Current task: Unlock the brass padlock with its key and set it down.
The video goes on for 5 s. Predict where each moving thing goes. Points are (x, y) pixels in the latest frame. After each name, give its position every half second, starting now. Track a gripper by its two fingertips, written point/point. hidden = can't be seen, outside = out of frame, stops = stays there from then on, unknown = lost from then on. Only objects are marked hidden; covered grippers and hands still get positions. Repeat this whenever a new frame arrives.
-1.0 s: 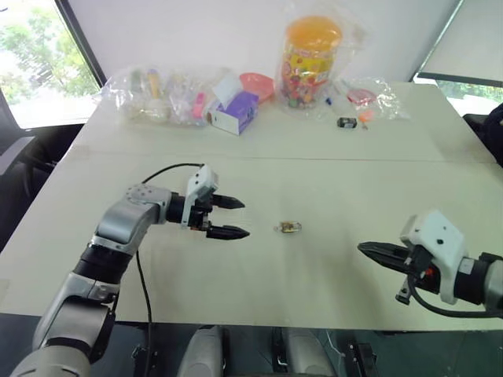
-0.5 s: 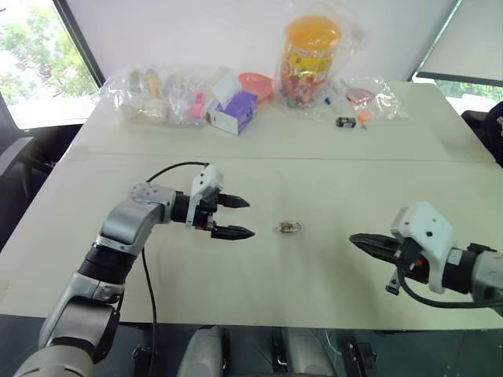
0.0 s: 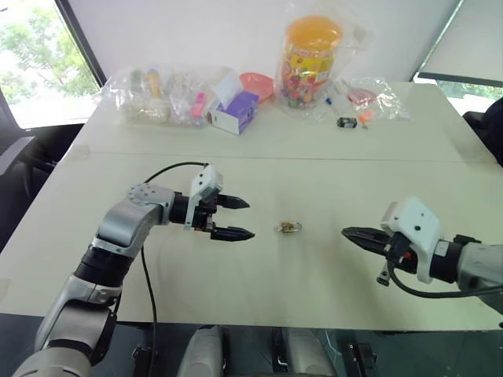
brass padlock: (290, 227) (290, 227) (290, 227) (287, 226) (296, 181) (290, 192) (284, 197) (283, 197) (292, 186) (293, 193) (288, 194)
small silver key: (277, 229) (277, 229) (277, 229) (275, 225) (282, 178) (276, 190) (271, 194) (270, 193) (278, 183) (280, 191) (273, 192)
left gripper: (250, 206)/(255, 235) (251, 210)/(257, 241) (251, 211)/(257, 243) (251, 210)/(258, 243) (262, 194)/(271, 221) (263, 179)/(273, 202) (270, 186)/(274, 196) (271, 190)/(273, 194) (279, 181)/(280, 184) (281, 188)/(281, 191) (270, 183)/(277, 191)
right gripper: (343, 229)/(342, 232) (321, 200)/(308, 236) (288, 213)/(281, 243) (280, 219)/(277, 231) (288, 170)/(284, 185) (281, 182)/(278, 196) (274, 187)/(273, 202) (274, 186)/(272, 201) (281, 176)/(278, 192) (284, 184)/(280, 199) (276, 185)/(276, 200)

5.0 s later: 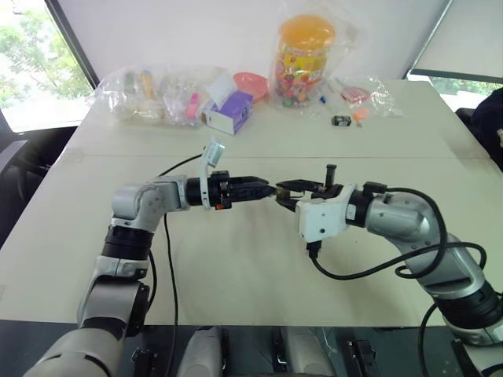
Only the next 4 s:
brass padlock: (288, 194) (289, 192) (288, 191) (281, 193) (282, 193) (286, 196) (297, 199) (310, 208) (299, 208)
small silver key: (273, 192) hidden hidden hidden hidden hidden hidden hidden (286, 207)
left gripper: (270, 183)/(277, 191) (284, 188)/(290, 193) (286, 190)/(289, 193) (277, 193)/(280, 196) (280, 194)/(283, 196) (281, 195)/(284, 197) (295, 198)/(297, 200) (306, 203)/(313, 210) (287, 200)/(303, 216)
right gripper: (276, 185)/(276, 200) (276, 182)/(277, 199) (286, 180)/(284, 197) (303, 177)/(295, 198) (289, 186)/(288, 189) (291, 189)/(290, 192) (307, 209)/(306, 212) (328, 230)/(326, 233) (330, 228)/(329, 231)

